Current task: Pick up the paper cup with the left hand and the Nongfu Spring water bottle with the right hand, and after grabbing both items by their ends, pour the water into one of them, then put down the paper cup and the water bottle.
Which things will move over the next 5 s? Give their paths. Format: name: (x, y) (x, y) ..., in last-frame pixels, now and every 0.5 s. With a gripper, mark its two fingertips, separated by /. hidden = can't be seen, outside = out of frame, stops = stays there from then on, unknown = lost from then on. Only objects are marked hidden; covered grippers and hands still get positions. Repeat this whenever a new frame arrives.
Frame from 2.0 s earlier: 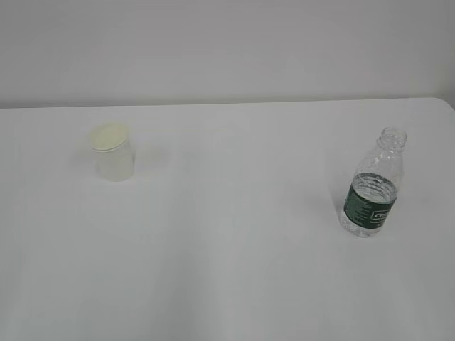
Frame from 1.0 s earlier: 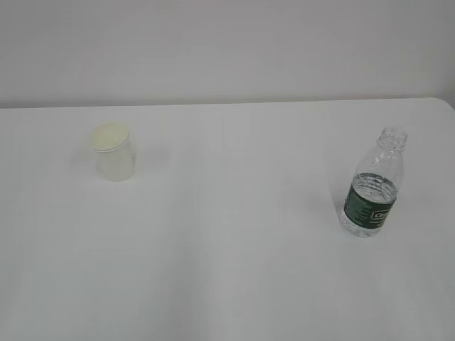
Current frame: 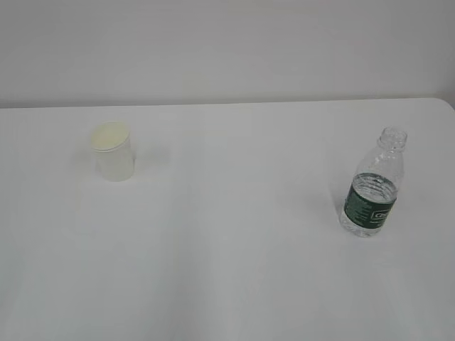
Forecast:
robot's left gripper: outside outside outside outside outside outside outside outside outside outside/(8, 182) outside/(32, 222)
robot's right gripper: outside outside outside outside outside outside outside outside (450, 144)/outside (428, 204)/outside (401, 231)/(443, 215)

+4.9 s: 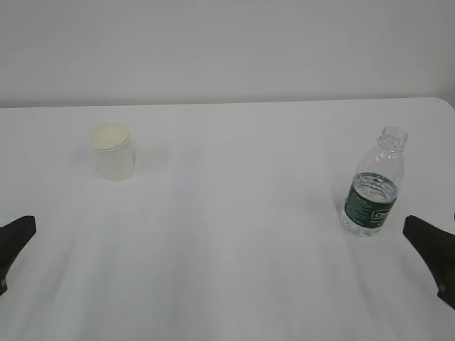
robot's left gripper: outside/(26, 219) (4, 223)/(42, 236) (12, 229)/(52, 244) (16, 215)/(62, 230) (14, 216)/(60, 227) (28, 236)/(72, 247) (38, 216)/(82, 226) (41, 208)/(84, 217) stops
robot's right gripper: (407, 226)/(451, 211) (383, 245)/(422, 228) (399, 234)/(441, 222) (387, 252)/(427, 242) (382, 242)/(423, 233) (377, 228)/(417, 219) (364, 237)/(402, 229) (356, 228)/(393, 221) (349, 217)/(385, 211) (346, 201)/(383, 196) (342, 203)/(377, 198)

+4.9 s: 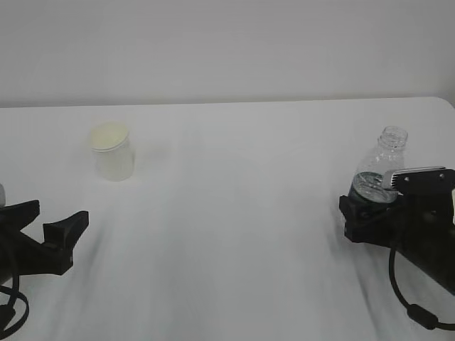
clear water bottle with green label: (373, 185) (373, 185) (374, 184) (375, 182) (381, 175) (388, 166) (384, 167) (380, 168) (379, 170) stops
robot's left gripper: (43, 209)/(83, 217) (42, 208)/(83, 217) (43, 208)/(83, 217) (40, 208)/(81, 217) (40, 207)/(80, 217) (38, 207)/(79, 216) (28, 198)/(68, 205) (62, 188)/(95, 196) (79, 174)/(110, 181) (89, 170)/(119, 177) (92, 162)/(122, 168)
robot's right gripper: (343, 205)/(378, 200) (339, 202)/(373, 198) (340, 202)/(369, 198) (339, 203)/(365, 198) (346, 197)/(373, 190) (351, 183)/(380, 175) (345, 186)/(373, 177) (342, 187)/(369, 178) (342, 190)/(369, 180) stops

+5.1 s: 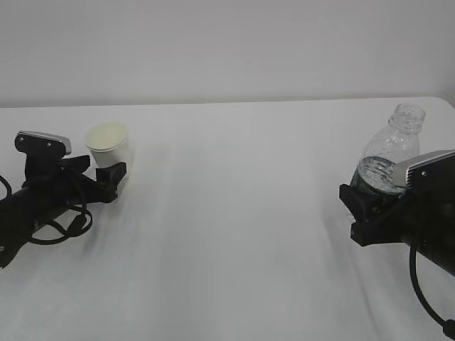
white paper cup: (110, 151) (110, 149) (109, 148) (118, 154) (127, 161) (164, 184) (206, 211) (232, 220) (236, 211) (236, 207) (238, 211)
clear water bottle with green label: (380, 173) (380, 173) (380, 173) (380, 173) (379, 173) (378, 174) (372, 175) (359, 174) (346, 166) (336, 162) (330, 162)
robot's left gripper: (93, 162)/(123, 167) (100, 149)/(129, 154) (105, 146)/(131, 151) (107, 151)/(131, 156) (120, 159)/(142, 168) (163, 180)/(179, 194) (214, 207)/(228, 229) (235, 219)/(248, 247) (239, 201)/(253, 230) (239, 200)/(252, 228) (241, 205)/(254, 234)
robot's right gripper: (342, 192)/(369, 182) (342, 192)/(369, 182) (342, 192)/(369, 182) (342, 192)/(369, 182) (342, 193)/(369, 181) (342, 193)/(369, 181) (338, 195)/(365, 182) (326, 201)/(351, 185) (314, 188)/(337, 171) (304, 189)/(325, 170) (300, 191)/(319, 170)

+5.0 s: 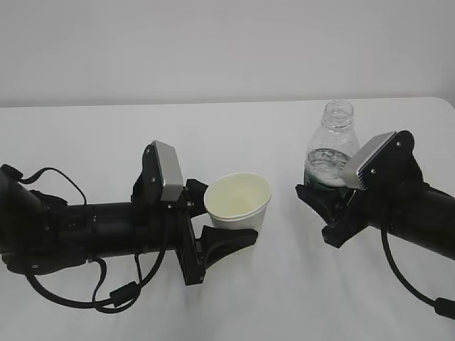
white paper cup: (238, 211) (242, 223) (251, 232) (255, 234) (256, 238) (256, 242) (257, 243) (257, 241) (257, 239) stops
clear water bottle with green label: (330, 162) (320, 156) (307, 148) (301, 147) (298, 151) (299, 147) (300, 143) (299, 145) stops
robot's left gripper: (241, 205)/(254, 234) (245, 216)/(256, 247) (257, 226)/(268, 260) (259, 224)/(269, 258) (262, 229)/(270, 265) (263, 235)/(270, 272) (263, 234)/(271, 272) (264, 235)/(271, 273) (264, 234)/(271, 272) (263, 227)/(271, 263) (263, 227)/(271, 263)
robot's right gripper: (300, 191)/(319, 170) (295, 187)/(312, 164) (285, 175)/(300, 148) (280, 171)/(293, 142) (281, 172)/(292, 141) (281, 161)/(290, 129) (284, 150)/(294, 117) (286, 149)/(294, 117) (287, 148)/(292, 117) (287, 145)/(291, 113) (286, 139)/(291, 108)

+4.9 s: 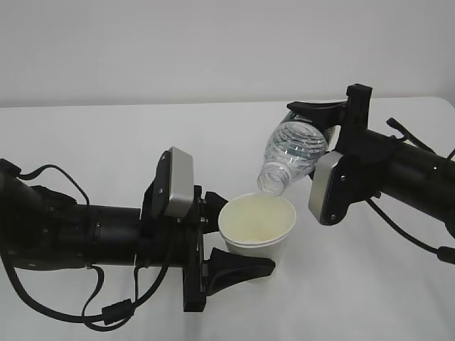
robot's right gripper: (286, 141)/(291, 109) (289, 134)/(294, 103) stops

